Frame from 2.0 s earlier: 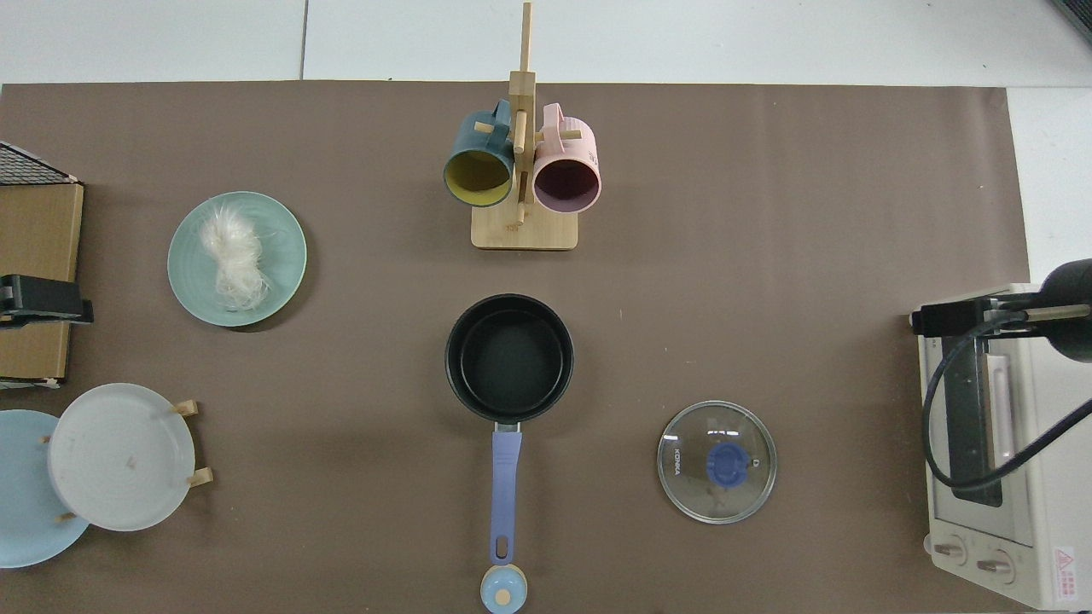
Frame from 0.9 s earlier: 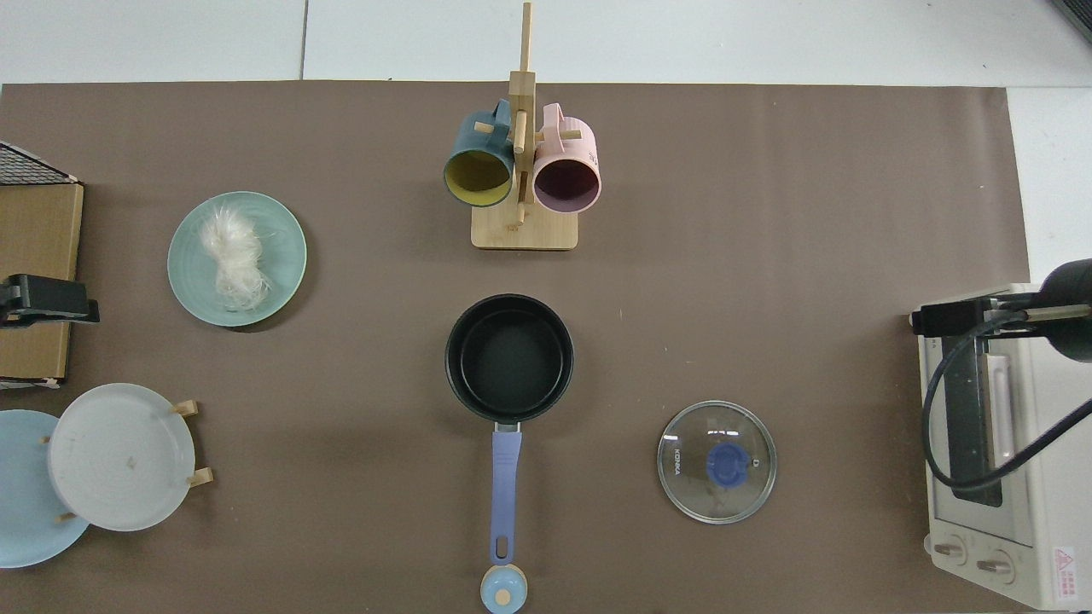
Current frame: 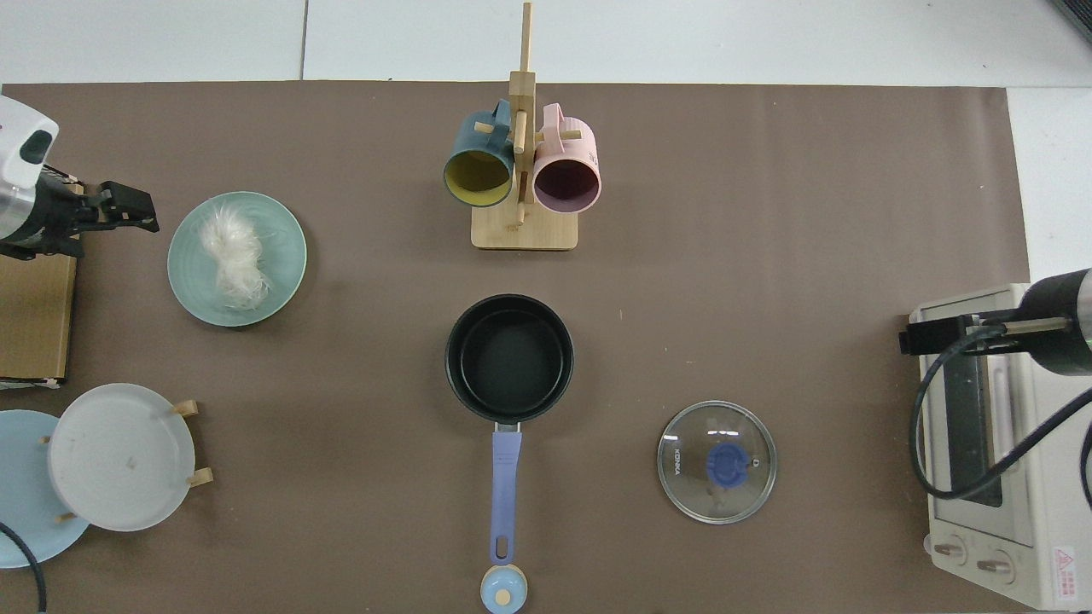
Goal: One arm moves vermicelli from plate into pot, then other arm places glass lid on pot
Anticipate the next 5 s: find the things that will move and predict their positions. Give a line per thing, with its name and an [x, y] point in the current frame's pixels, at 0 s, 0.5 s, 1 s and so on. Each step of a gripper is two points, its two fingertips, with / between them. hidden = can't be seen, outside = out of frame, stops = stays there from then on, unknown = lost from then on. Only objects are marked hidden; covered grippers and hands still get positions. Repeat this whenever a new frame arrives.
white vermicelli bundle: [235, 258] [235, 258] [235, 258] [235, 258] [234, 260] [227, 262] [250, 259] [380, 306] [480, 350] [505, 363] [512, 363]
robot's left gripper: [160, 224]/[91, 248] [237, 214]/[179, 241] [253, 214]/[198, 242] [265, 232]/[209, 253] [264, 248]/[214, 266] [240, 245]/[210, 255] [229, 235]/[194, 248] [410, 297]/[374, 309] [505, 340]/[474, 351] [518, 348]/[490, 358] [525, 347]/[498, 359]
robot's right gripper: [992, 340]/[907, 345] [919, 355]/[838, 363] [914, 362]/[834, 369] [878, 372]/[801, 377] [827, 382]/[752, 386] [773, 409]/[707, 411] [754, 440]/[691, 443] [753, 454]/[692, 455] [751, 458]/[694, 459] [737, 459]/[703, 460] [735, 442]/[706, 443]

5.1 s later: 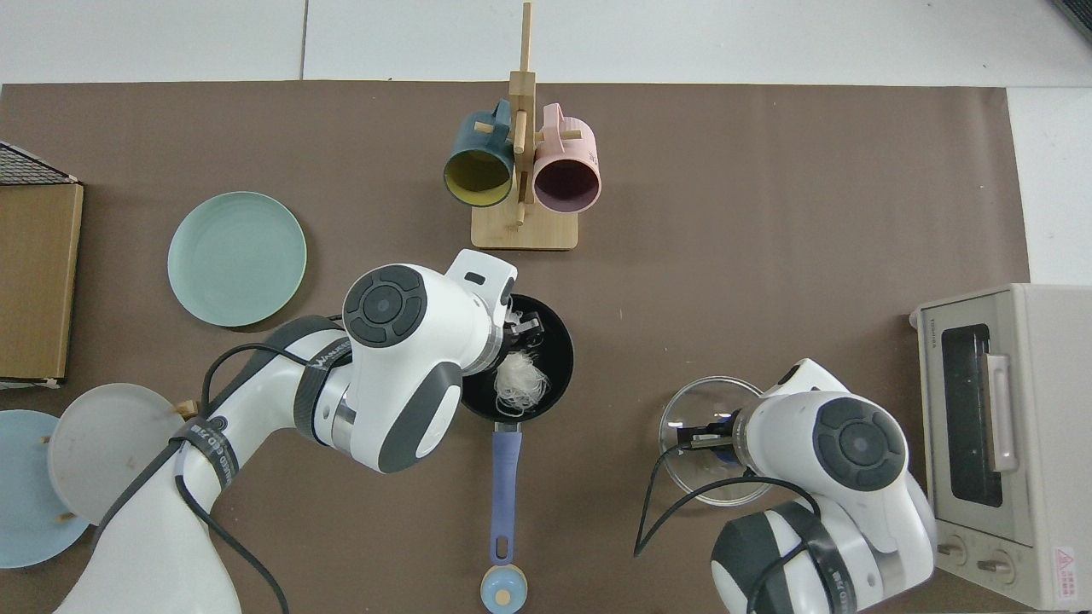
glass lid with blue knob: [723, 440] [785, 395] [792, 346] [729, 328] [620, 349] [548, 356] hidden [512, 353] stops
robot's left gripper: [526, 347]/[499, 359] [530, 343]/[491, 363] [476, 306]/[411, 339] [297, 299]/[216, 332] [142, 311]/[57, 333] [158, 312]/[72, 331] [153, 312]/[67, 332] [162, 312]/[75, 331] [161, 311]/[74, 330] [161, 311]/[74, 330] [155, 308]/[66, 326]
robot's right gripper: [740, 433]/[711, 434] [803, 388]/[771, 391] [814, 337]/[780, 340] [764, 311]/[729, 313] [639, 342]/[605, 340] [570, 346]/[539, 341] [540, 354]/[509, 347] [530, 349]/[500, 342] stops

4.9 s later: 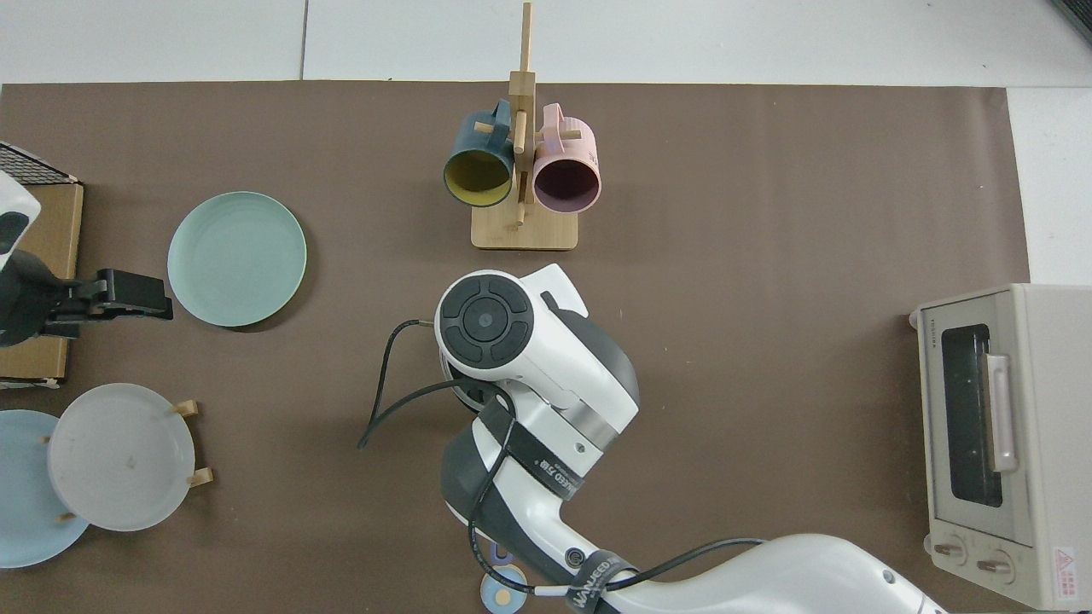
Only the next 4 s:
robot's left gripper: [161, 309]/[73, 327] [133, 307]/[41, 324] stops
robot's right gripper: [526, 344]/[497, 337] [524, 348]/[494, 340] [525, 349]/[496, 341] [531, 352]/[502, 345] [551, 354]/[493, 338] [564, 345]/[496, 325] [658, 282]/[580, 270] [863, 238]/[779, 241] [1029, 261]/[937, 267]

